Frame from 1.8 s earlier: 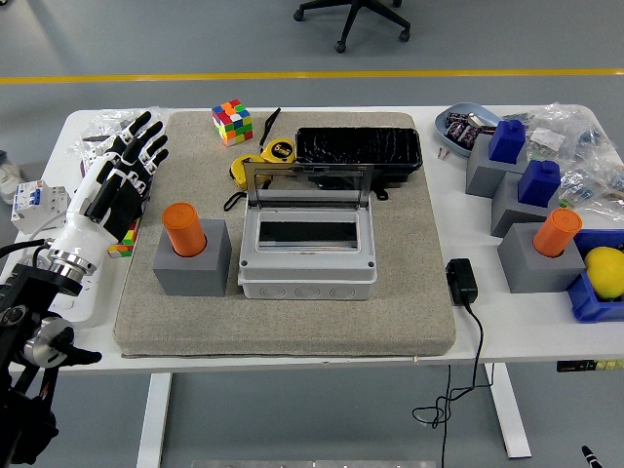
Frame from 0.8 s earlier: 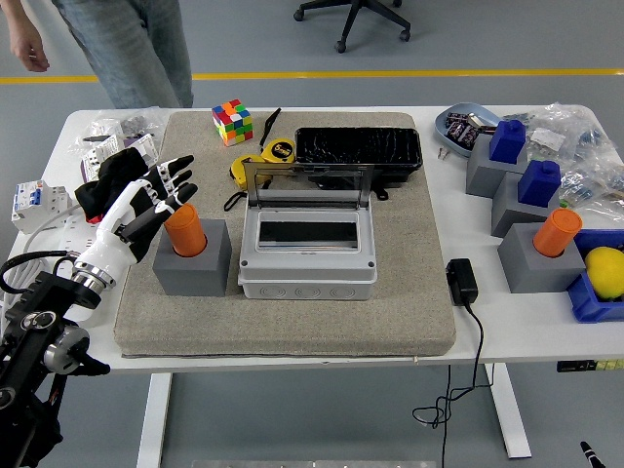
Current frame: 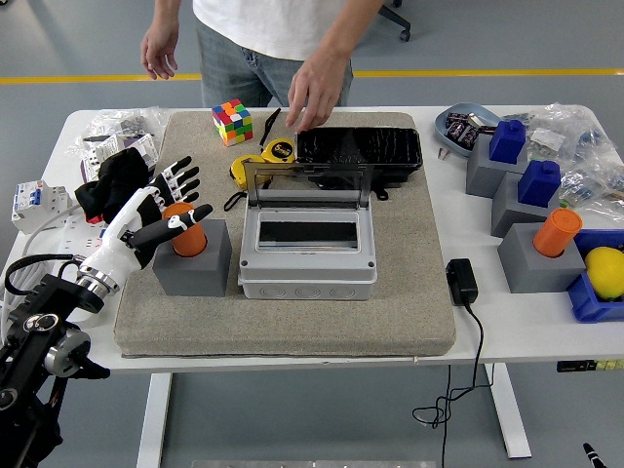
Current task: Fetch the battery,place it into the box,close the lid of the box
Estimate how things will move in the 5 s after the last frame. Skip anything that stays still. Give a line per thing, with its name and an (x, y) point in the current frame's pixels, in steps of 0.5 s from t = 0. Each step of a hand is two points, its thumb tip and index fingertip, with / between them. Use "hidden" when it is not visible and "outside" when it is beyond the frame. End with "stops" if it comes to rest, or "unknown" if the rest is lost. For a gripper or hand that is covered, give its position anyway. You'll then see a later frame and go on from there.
left robot hand: (212, 208)/(190, 158) (215, 212)/(192, 162) (223, 220)/(205, 173) (229, 225)/(215, 179) (232, 225)/(217, 175) (232, 228)/(211, 170) (229, 229)/(206, 170) (226, 228)/(205, 173) (226, 230)/(209, 179) (227, 229)/(211, 187) (227, 228)/(210, 195)
human hand on the left: (176, 68)/(167, 78) outside outside (256, 44)/(253, 51) (255, 44)/(252, 51) (253, 46)/(250, 54) (251, 46)/(248, 54) (250, 46)/(247, 54) (247, 43)/(244, 50) (231, 55)/(225, 64) (226, 97)/(212, 106)
human hand on the right: (291, 102)/(288, 126) (300, 166)/(292, 191) stops

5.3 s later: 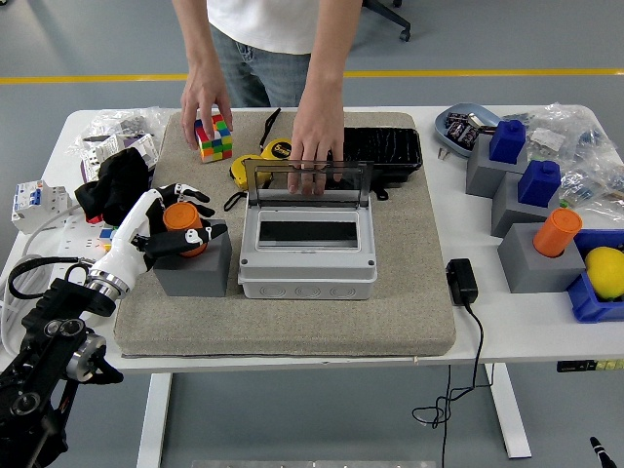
orange cylindrical battery: (185, 230) (183, 229) (179, 231) (183, 232) (184, 231) (182, 228) (171, 215) (161, 184) (167, 136) (205, 133) (247, 164)
left robot hand: (227, 227)/(209, 200) (224, 224)/(204, 202) (224, 223)/(192, 206) (231, 224)/(197, 207) (232, 222)/(197, 206) (230, 216)/(196, 201) (222, 197)/(186, 182) (222, 173)/(181, 154) (238, 142)/(192, 112) (280, 145)/(235, 109) (318, 173)/(280, 140)
right robot hand: (593, 438)/(622, 466) (594, 439)/(622, 466) (597, 440)/(622, 466) (598, 437)/(622, 466) (599, 437)/(622, 466) (599, 437)/(622, 466) (599, 437)/(622, 466) (601, 435)/(622, 466) (604, 431)/(622, 466) (609, 428)/(622, 464) (615, 424)/(622, 460)
human hand on the left: (231, 130)/(212, 137) (200, 77)/(179, 94) outside (214, 55)/(215, 63) (212, 55)/(214, 64) (209, 56)/(211, 65) (207, 58)/(210, 67) stops

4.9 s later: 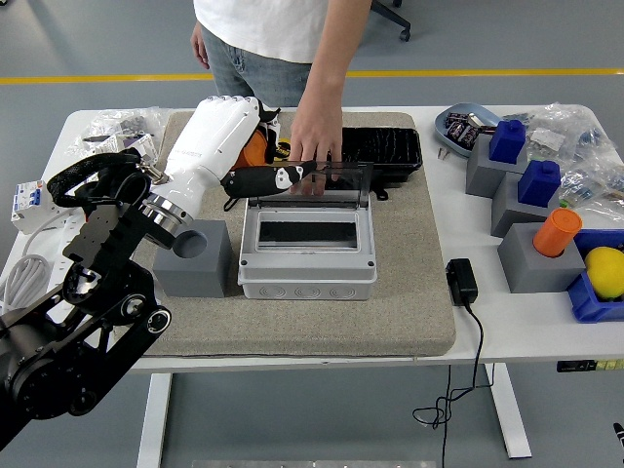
orange cylindrical battery: (245, 156) (258, 194) (262, 228) (275, 235) (287, 229) (299, 226) (304, 224) (301, 229) (298, 230) stops
left robot hand: (316, 165)/(277, 132) (325, 205)/(293, 175) (321, 233)/(301, 207) (333, 238)/(315, 213) (358, 234)/(328, 207) (371, 231)/(341, 206) (376, 230)/(346, 204) (371, 237)/(343, 210) (367, 240)/(340, 212) stops

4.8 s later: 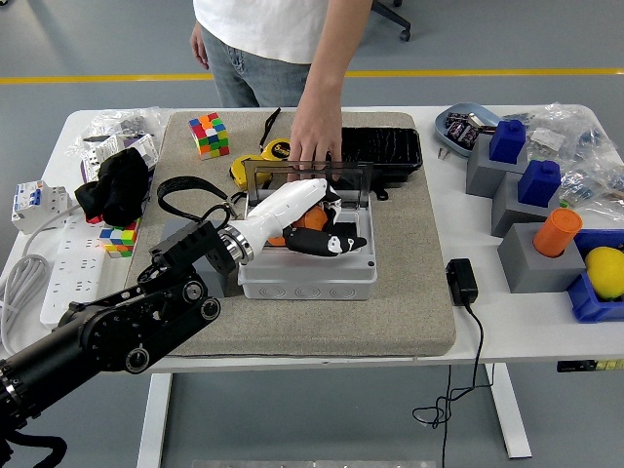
orange cylindrical battery: (296, 226) (296, 228) (292, 234) (292, 236) (293, 236) (293, 236) (293, 237) (318, 248) hidden hidden hidden
left robot hand: (366, 241)/(340, 209) (364, 244)/(339, 210) (363, 251)/(341, 215) (374, 255)/(366, 220) (380, 227)/(383, 201) (367, 177)/(384, 158) (274, 80)/(322, 49) (254, 88)/(279, 60) (272, 110)/(269, 70) (266, 134)/(249, 111) (275, 150)/(254, 142)
human hand on the left: (205, 60)/(208, 69) (205, 60)/(208, 69) (205, 60)/(208, 69) (206, 60)/(208, 69) (219, 54)/(220, 63) (235, 43)/(234, 52) (249, 24)/(248, 34) (250, 26)/(248, 35) (229, 47)/(227, 56) (215, 46)/(215, 54) (207, 46)/(208, 54)
human hand on the right: (293, 168)/(291, 193) (293, 168)/(291, 193) (293, 168)/(291, 193) (293, 168)/(291, 193) (314, 139)/(308, 158) (332, 132)/(318, 141) (299, 220)/(262, 230) (350, 214)/(361, 253) (299, 156)/(294, 184) (290, 151)/(294, 191) (287, 150)/(294, 193)

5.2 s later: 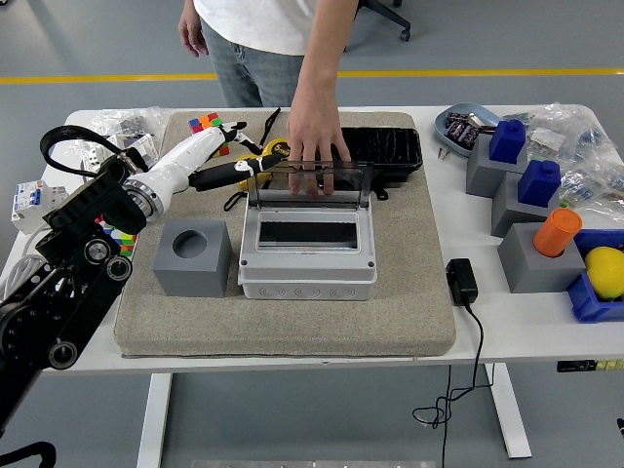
light gray plastic box: (308, 248) (308, 248) (308, 248) (308, 248) (308, 248) (310, 249) (323, 258) (324, 260) (324, 259) (327, 260) (329, 263)
tinted transparent box lid: (308, 183) (308, 183) (308, 187) (308, 188) (308, 189) (310, 203) (317, 215) (316, 216) (316, 215) (321, 222) (325, 228)
left robot hand: (283, 155)/(262, 152) (295, 169)/(285, 156) (307, 178)/(290, 158) (317, 179)/(299, 157) (317, 186)/(299, 163) (324, 205)/(306, 191) (339, 223)/(324, 210) (348, 219)/(334, 203) (348, 221)/(333, 206) (370, 248)/(354, 230) (377, 251)/(365, 232)
human hand on the right: (289, 150)/(294, 193) (290, 150)/(294, 193) (288, 150)/(294, 193) (288, 150)/(294, 193) (288, 150)/(294, 193) (288, 151)/(295, 193) (283, 157)/(296, 204) (282, 159)/(296, 207) (284, 159)/(296, 211) (286, 160)/(297, 210) (288, 163)/(300, 214)

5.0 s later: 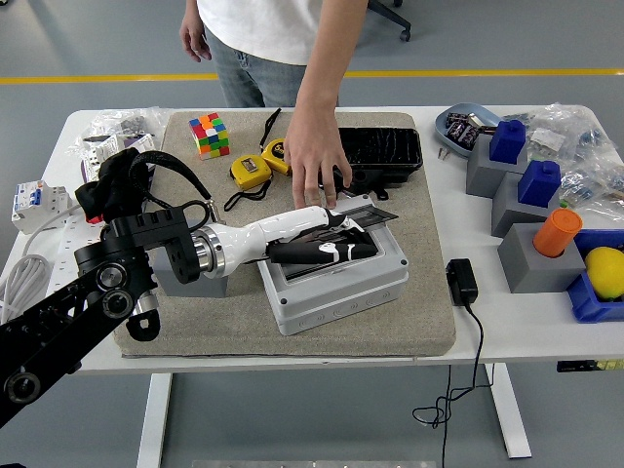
tinted transparent box lid: (325, 228) (324, 225) (324, 225) (324, 225) (325, 231) (326, 239) (328, 248) stops
left robot hand: (377, 251)/(365, 232) (376, 238)/(372, 229) (341, 189)/(339, 180) (352, 227)/(347, 217) (358, 239)/(353, 230) (358, 243)/(353, 232) (340, 206)/(340, 192) (222, 67)/(240, 45) (48, 23)/(93, 12) (36, 68)/(67, 64) (31, 100)/(37, 93)
right robot hand: outside outside outside outside outside outside outside outside (618, 421)/(622, 457) (610, 426)/(622, 462) (606, 439)/(622, 466)
human hand on the left: (209, 52)/(210, 60) (208, 53)/(209, 61) (208, 53)/(209, 61) (207, 53)/(208, 62) (207, 53)/(208, 63) (202, 50)/(202, 60) (193, 43)/(191, 53) outside outside outside outside
human hand on the right: (288, 163)/(300, 214) (287, 162)/(299, 214) (287, 163)/(301, 214) (287, 163)/(301, 214) (288, 163)/(300, 214) (285, 163)/(298, 209) (279, 163)/(293, 201) outside outside outside outside

